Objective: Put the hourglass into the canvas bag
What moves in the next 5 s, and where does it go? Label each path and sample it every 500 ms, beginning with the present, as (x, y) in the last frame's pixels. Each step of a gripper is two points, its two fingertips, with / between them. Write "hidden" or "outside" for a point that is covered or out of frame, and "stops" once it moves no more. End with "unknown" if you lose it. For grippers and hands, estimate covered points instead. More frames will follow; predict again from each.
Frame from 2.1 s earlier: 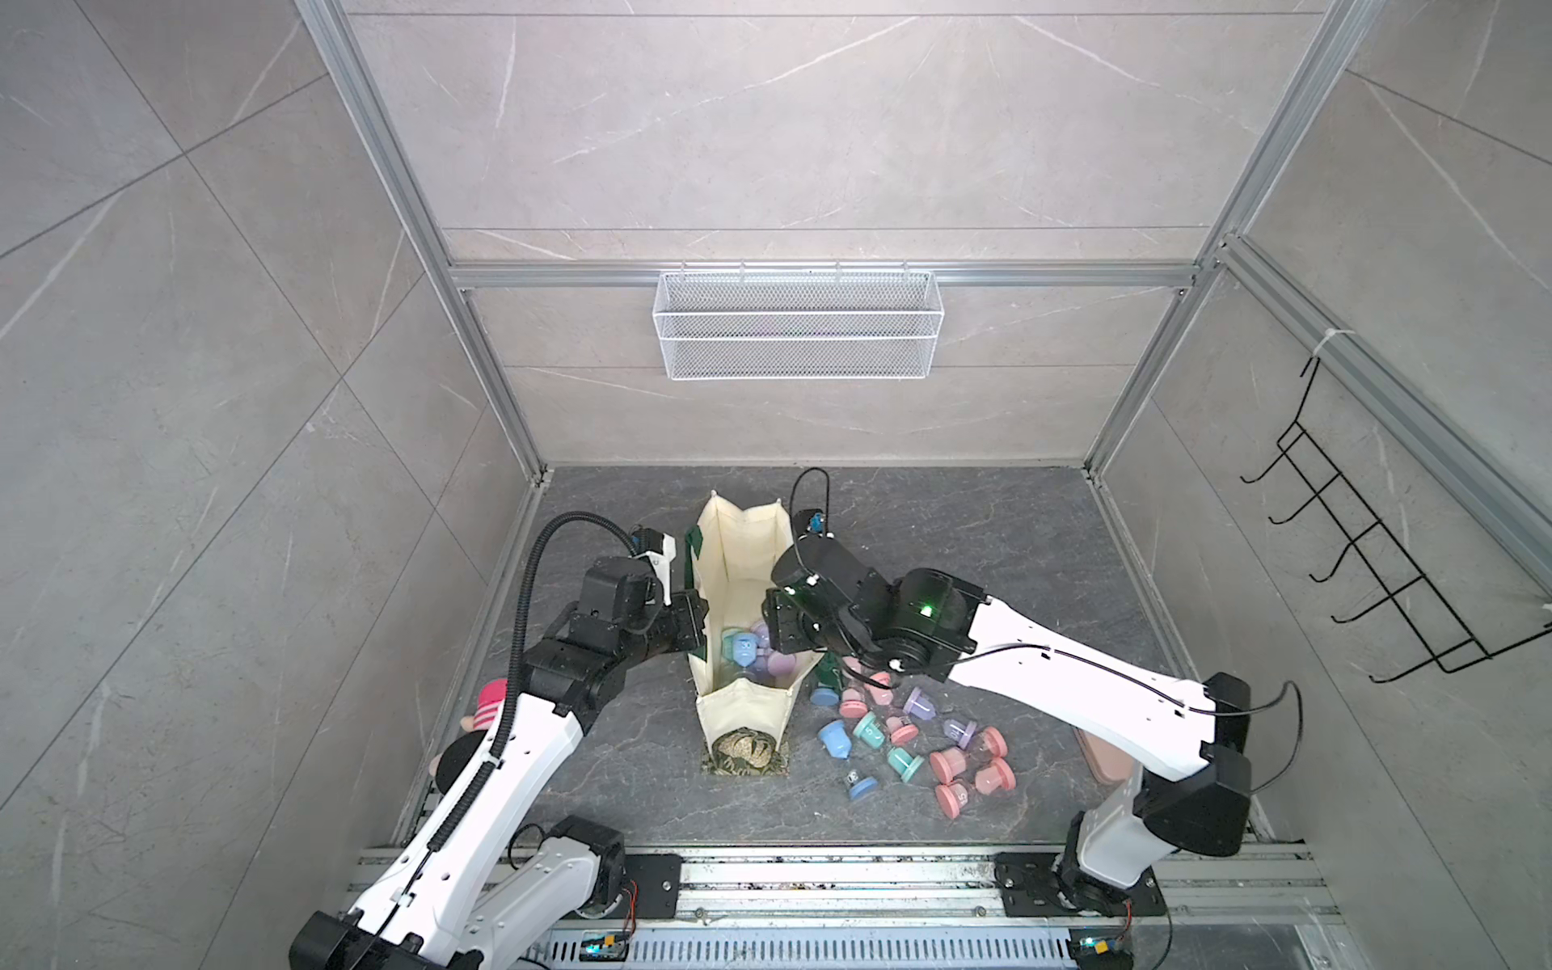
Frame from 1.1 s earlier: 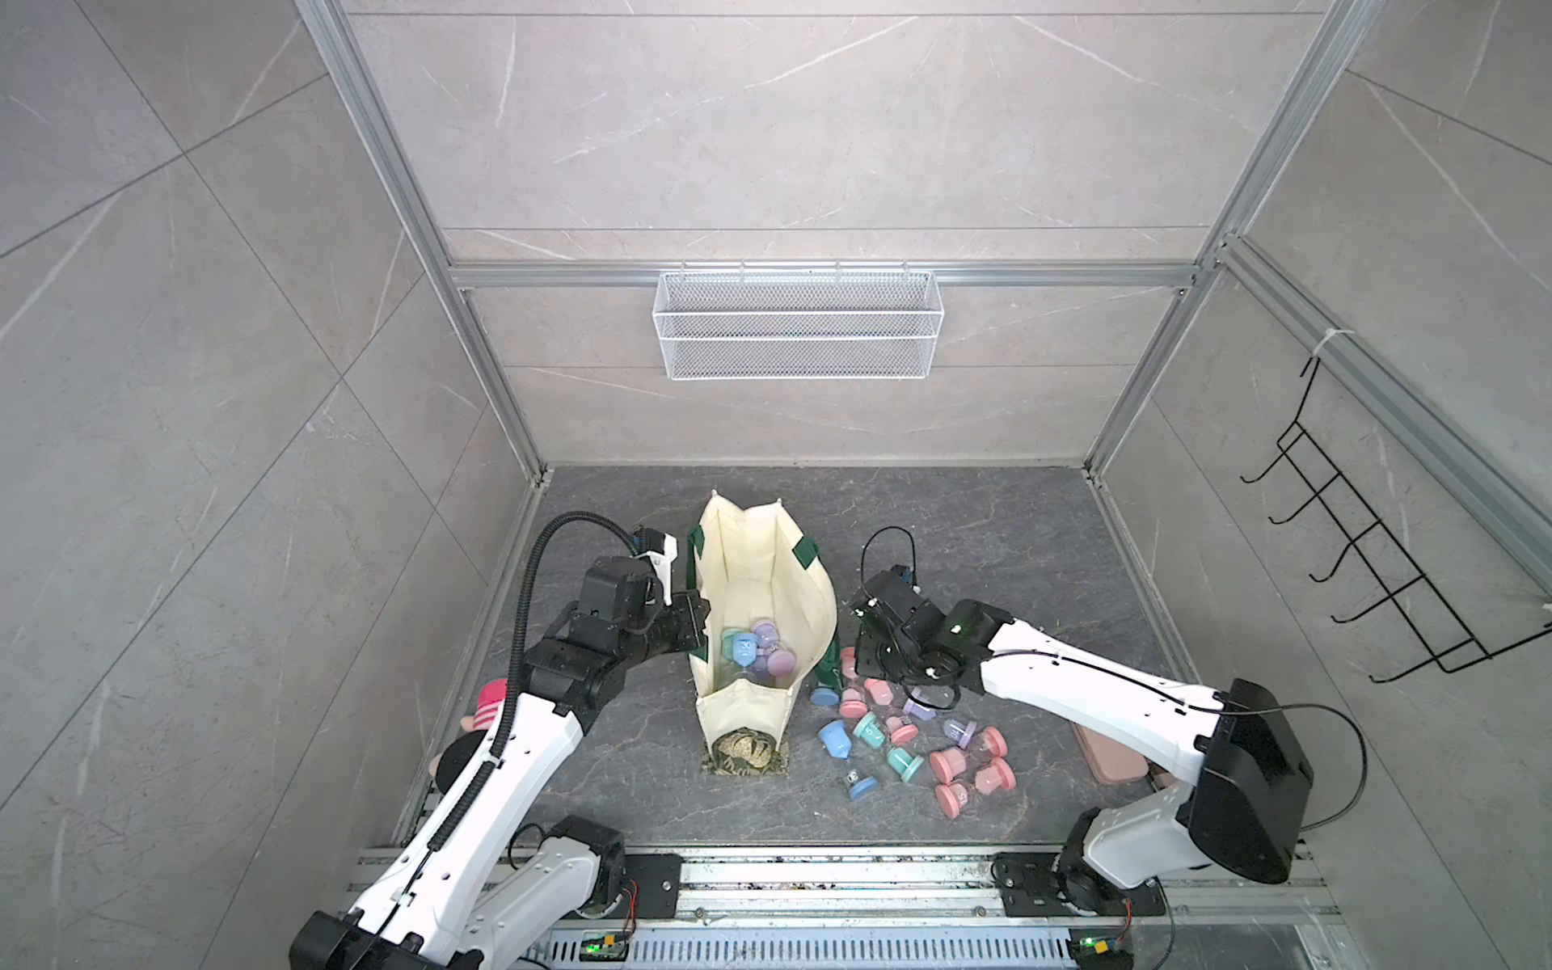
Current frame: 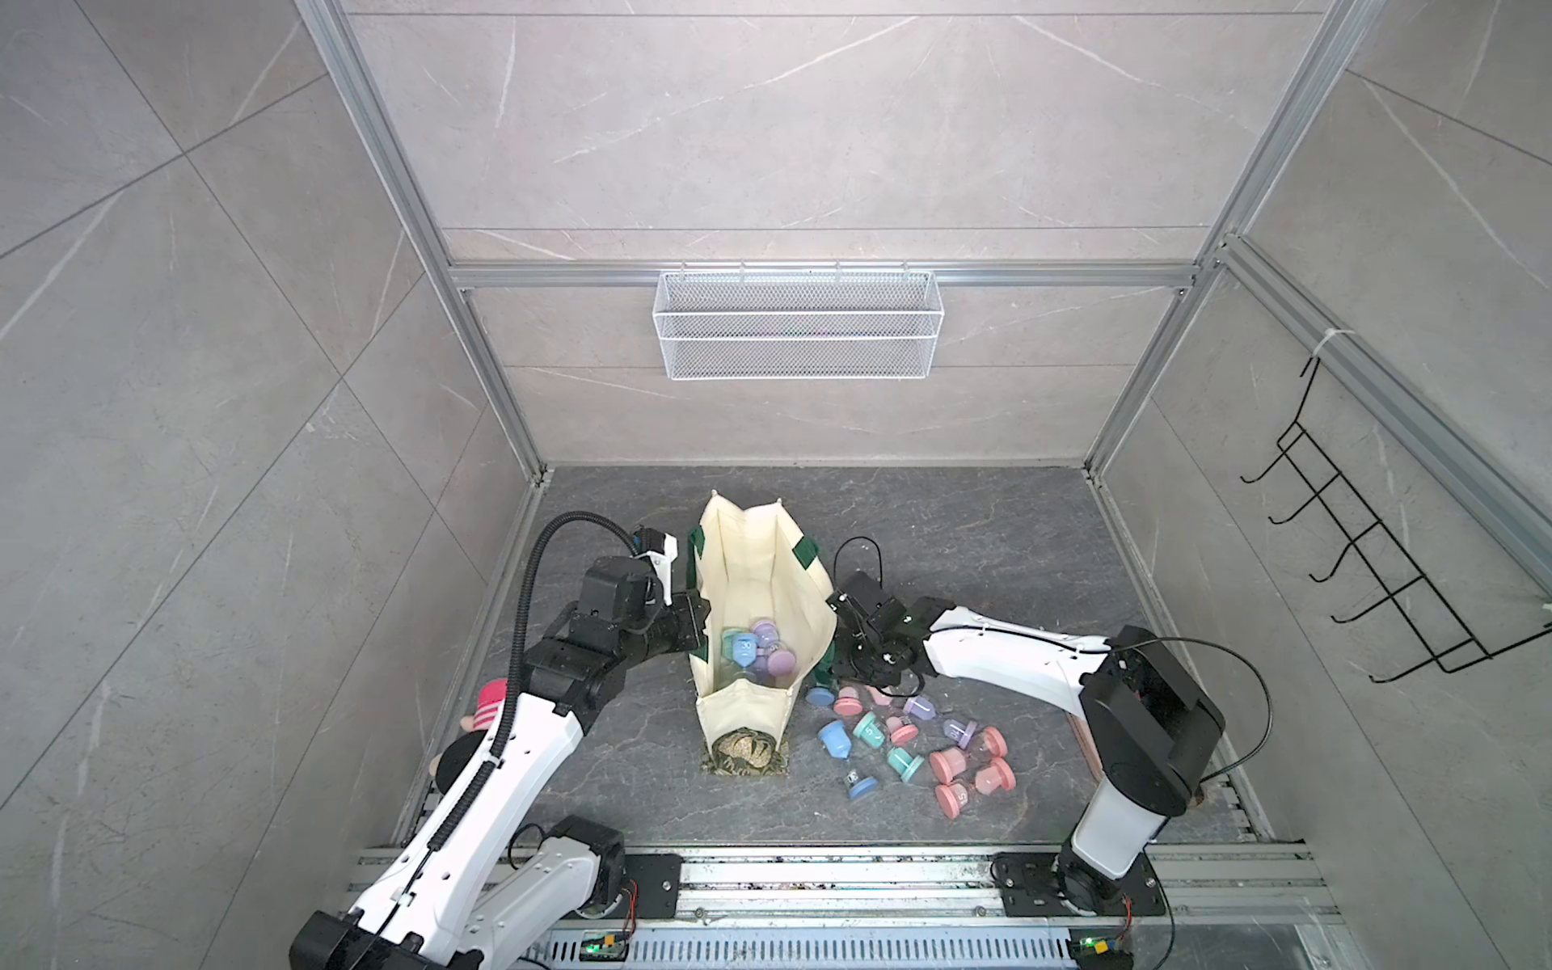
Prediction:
blue hourglass: (822, 681) (812, 679) (814, 679) (813, 683) (828, 689) (842, 693) (836, 692) (835, 683) (843, 661) (851, 640) (856, 612)
pink hourglass: (849, 681) (844, 681) (848, 679) (849, 679) (865, 680) (880, 681) stops
right gripper: (837, 669)/(863, 674) (827, 669)/(854, 674) (821, 667)/(845, 672) (812, 667)/(838, 672) (822, 671)/(849, 674) (833, 675)/(859, 677) (824, 679)/(851, 680) (823, 674)/(849, 675) (831, 656)/(856, 657) (839, 638)/(863, 640) (845, 611)/(870, 613)

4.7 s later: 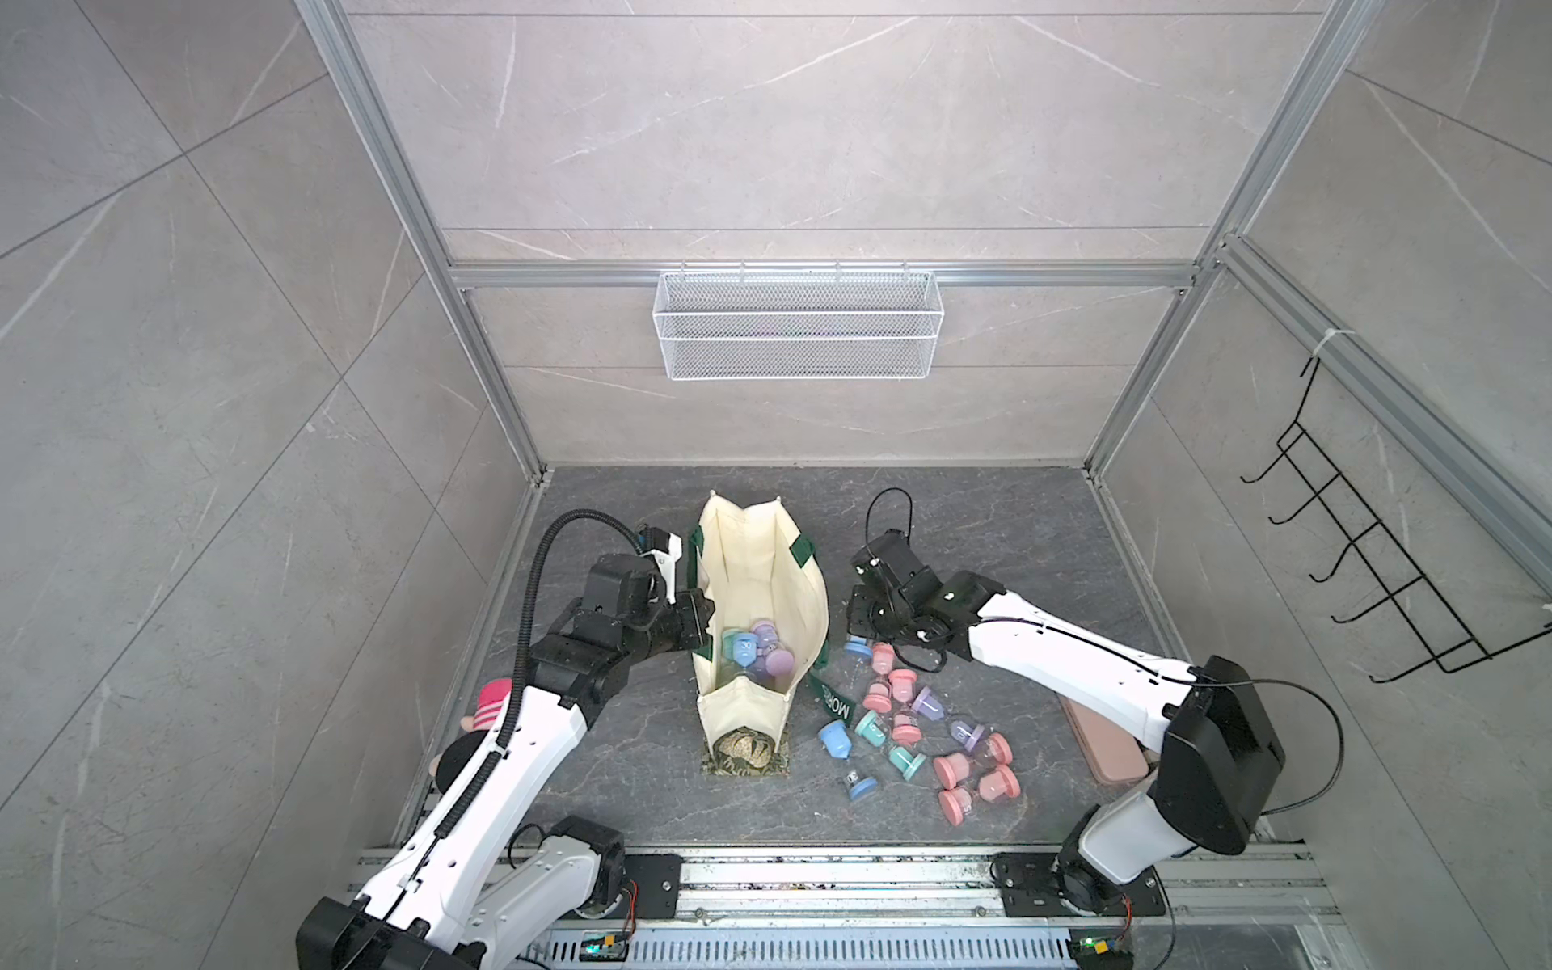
blue hourglass: (858, 623) (853, 602) (848, 582) (812, 595) (761, 626) (754, 637) stops
right gripper: (849, 621)/(873, 623) (841, 602)/(867, 603) (834, 583)/(861, 584) (798, 596)/(824, 596) (747, 624)/(773, 624) (740, 634)/(766, 634) (740, 640)/(766, 640) (737, 640)/(767, 640) (761, 621)/(794, 622) (840, 606)/(870, 608) (866, 635)/(895, 637)

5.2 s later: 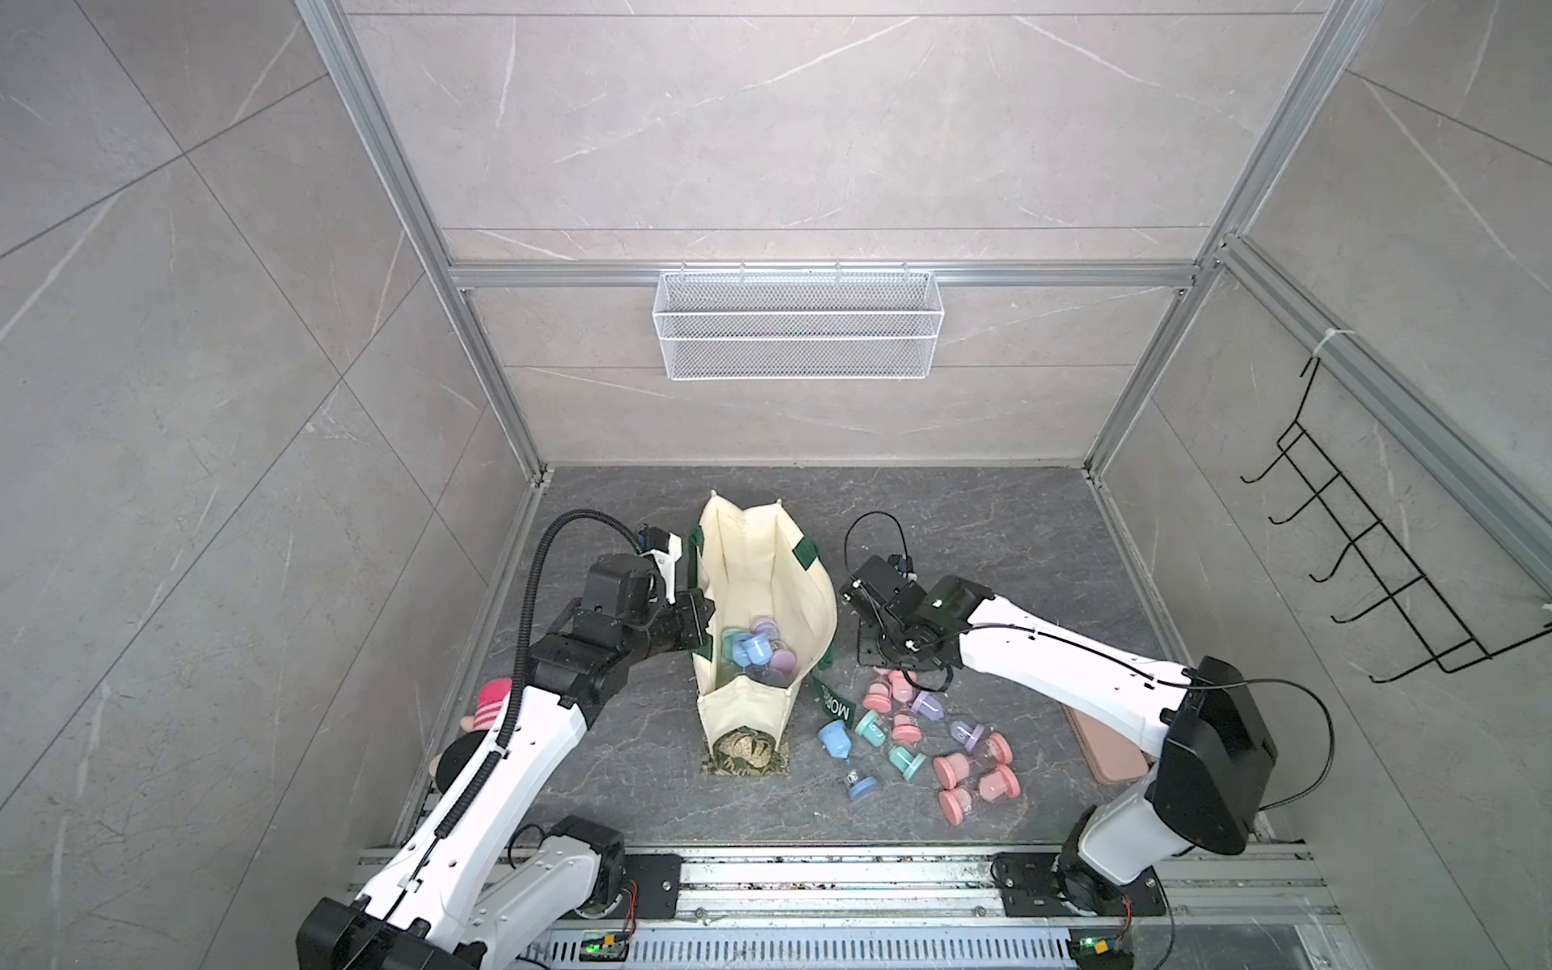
pink hourglass: (880, 677) (880, 677) (877, 676) (874, 674) (869, 670) (870, 673) (869, 672) (874, 670) (876, 666) (871, 657) (882, 643)

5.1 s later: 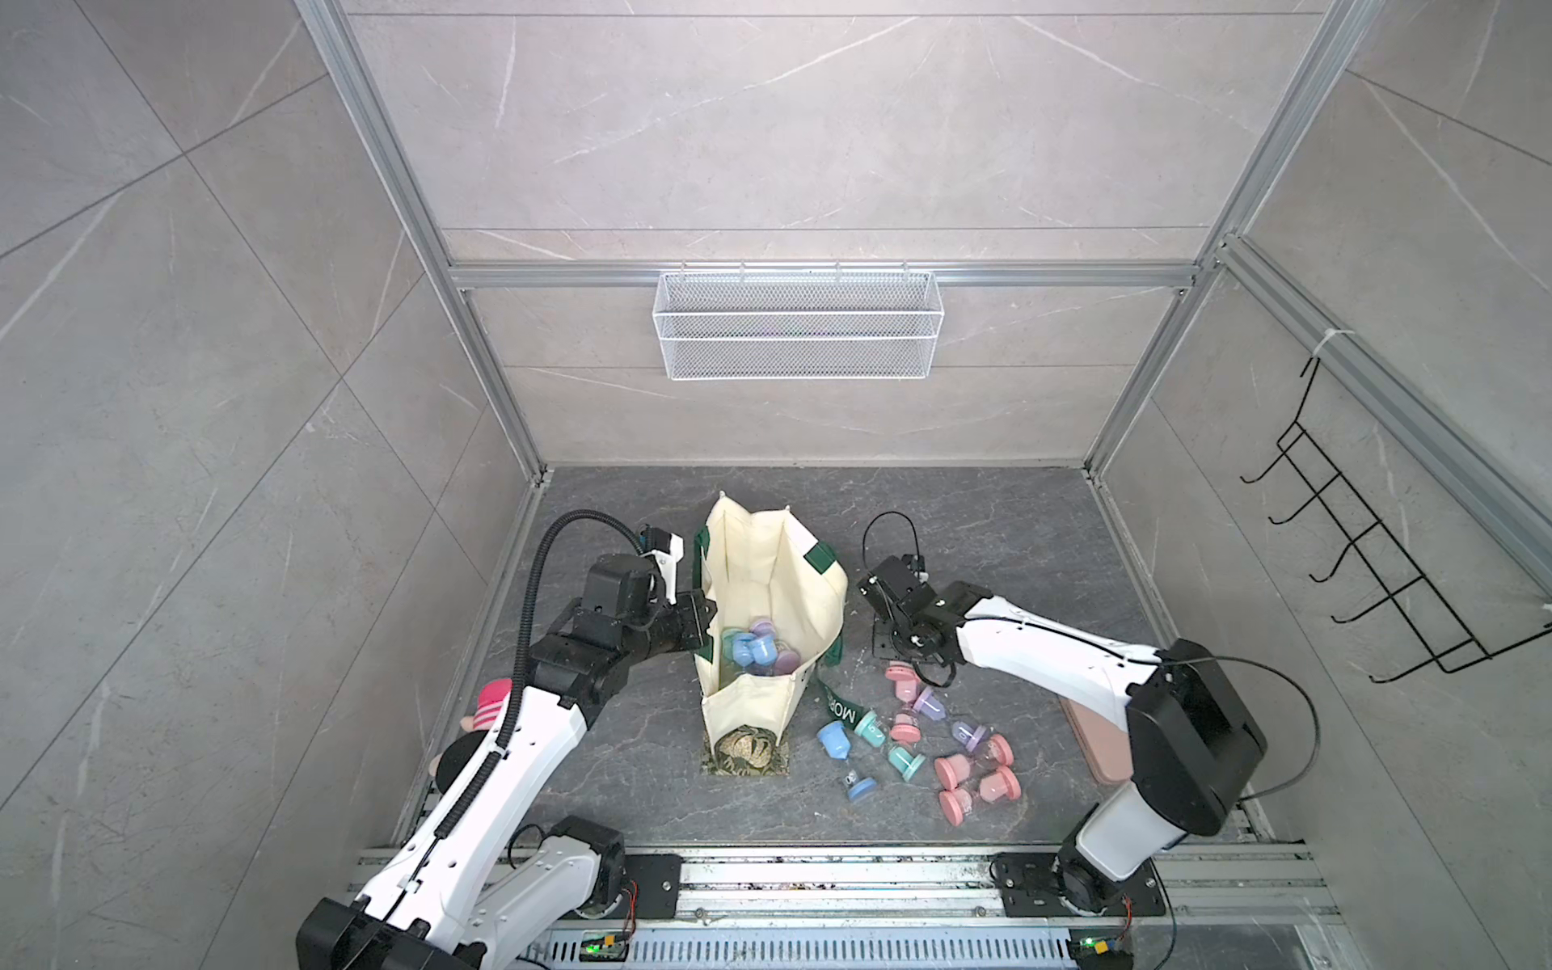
pink hourglass: (885, 640) (879, 606) (795, 588) (786, 631) stops
right gripper: (873, 638)/(897, 640) (865, 604)/(891, 606) (780, 586)/(807, 586) (765, 624)/(796, 624) (770, 630)/(806, 630) (813, 652)/(847, 653) (856, 674)/(889, 675) (877, 708)/(909, 709) (836, 765)/(870, 760) stops

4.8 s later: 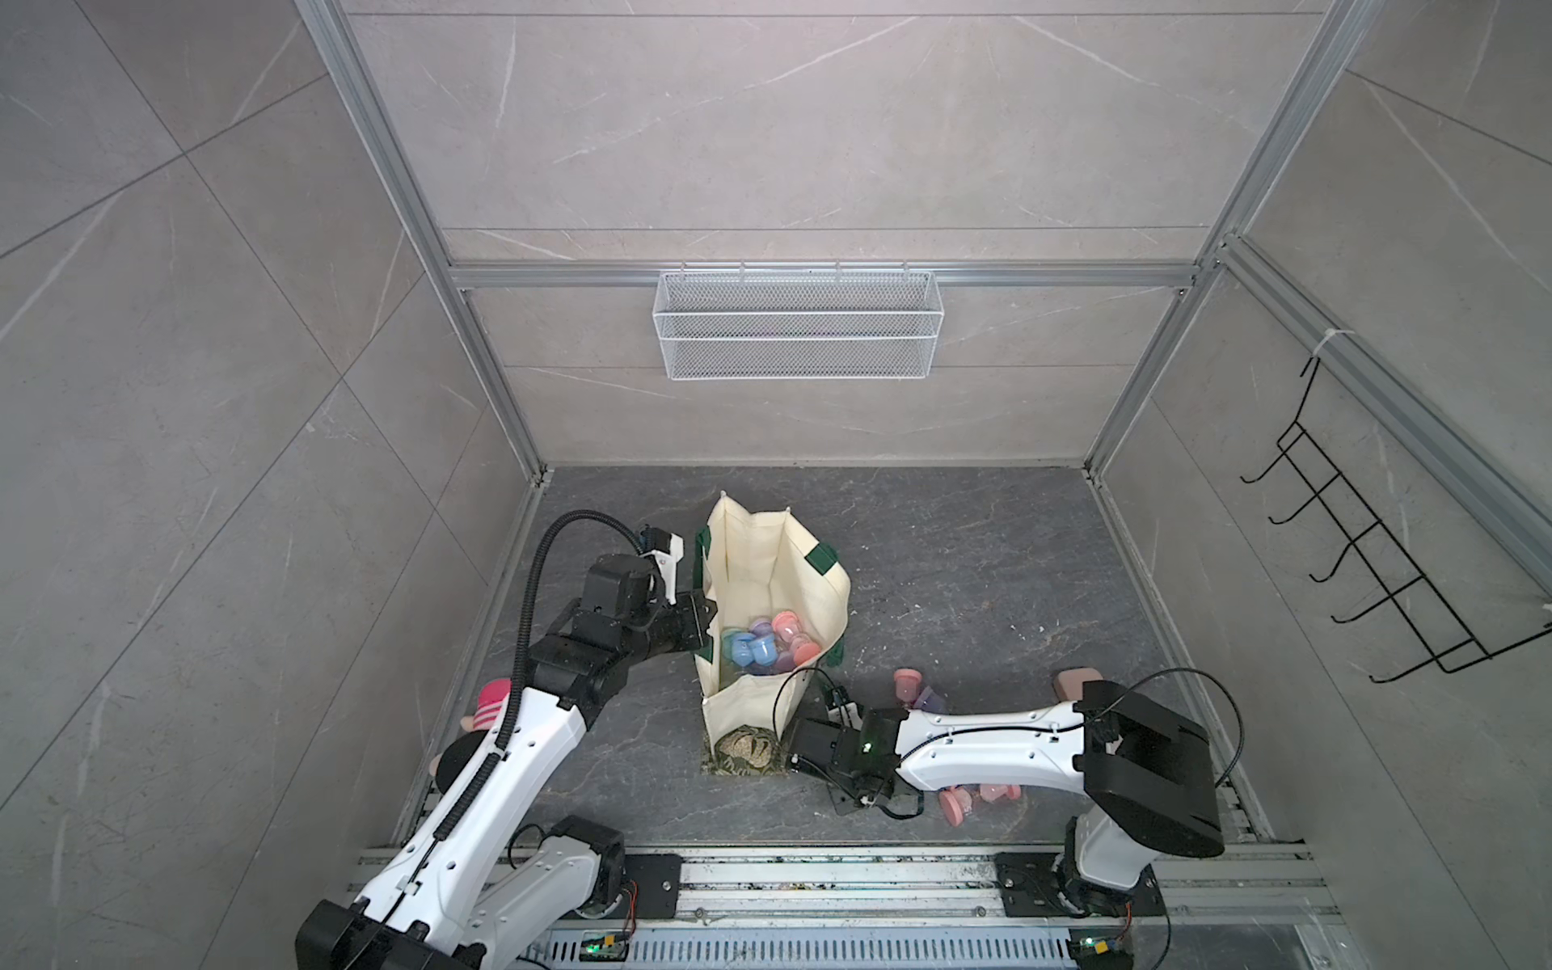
blue hourglass: hidden hidden (880, 711) (888, 665) (861, 620) (807, 600) (756, 606) (752, 620) (748, 632) (743, 641) (739, 645)
right gripper: (832, 771)/(858, 764) (840, 762)/(867, 755) (856, 736)/(882, 728) (872, 674)/(899, 666) (848, 627)/(874, 620) (795, 607)/(822, 600) (744, 614)/(770, 606) (740, 626)/(767, 620) (737, 637)/(764, 632) (733, 644)/(766, 639) (770, 643)/(804, 640)

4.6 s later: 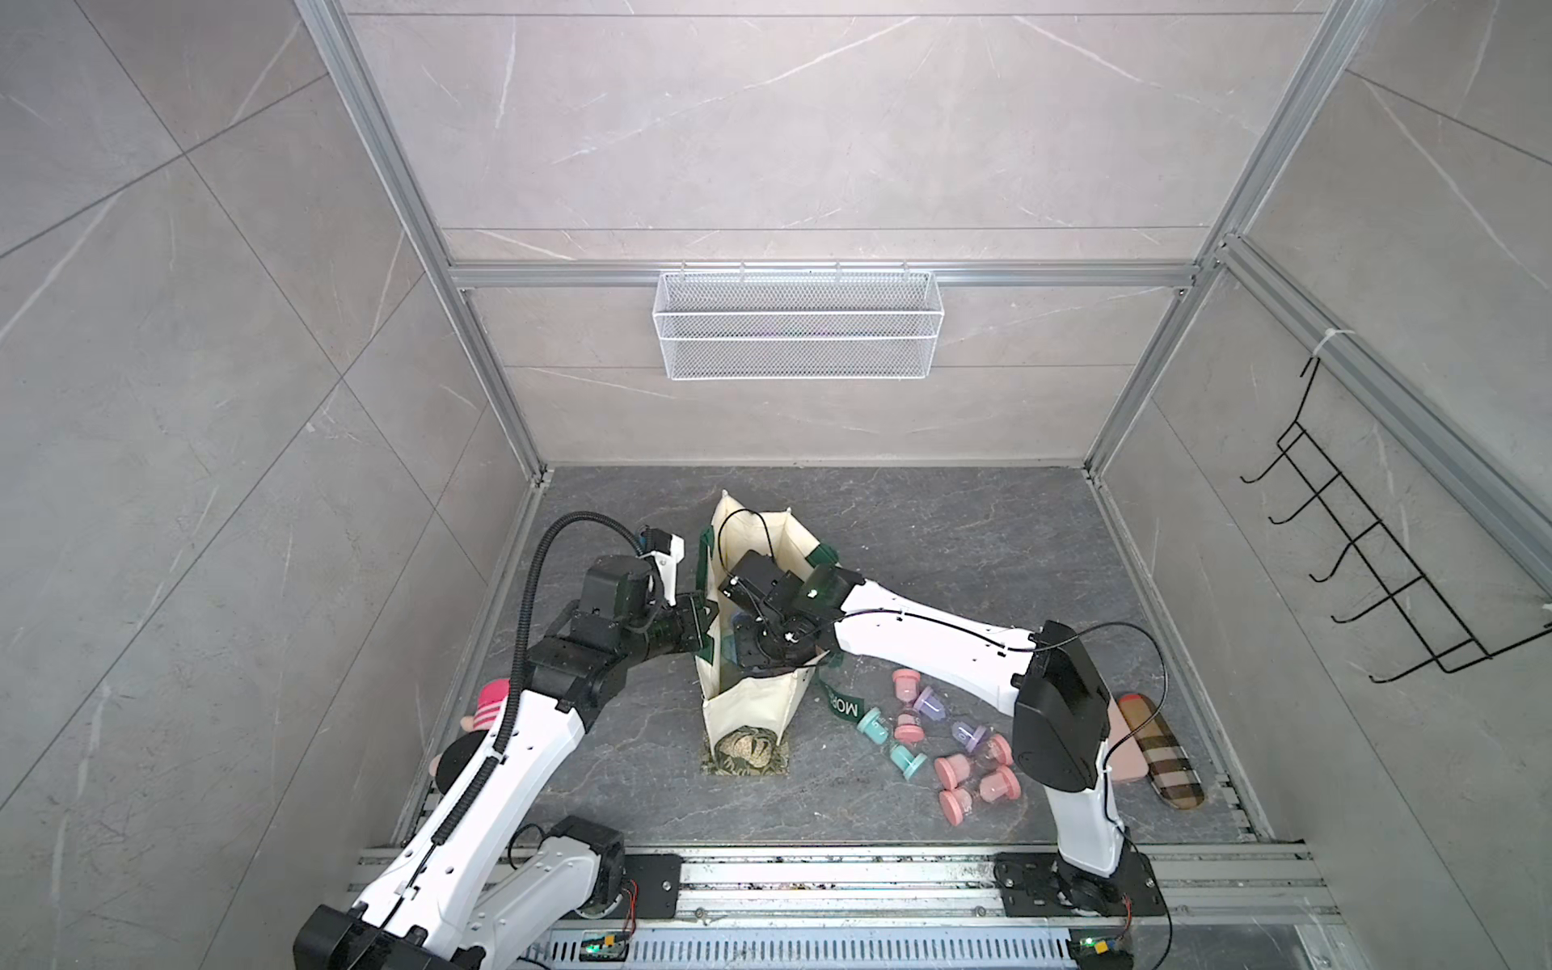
pink hourglass: (907, 708) (907, 708) (907, 708) (907, 708) (907, 708) (907, 710) (909, 714) (907, 715) (909, 713) hidden (924, 645)
right gripper: (732, 645)/(766, 640) (780, 642)/(813, 640) (828, 640)/(860, 640) (871, 645)/(902, 647) (879, 678)/(911, 680) (882, 699)/(914, 702) (885, 711)/(916, 713) (887, 713)/(917, 715) (891, 709)/(919, 711) (898, 691)/(925, 693) (907, 657)/(934, 660)

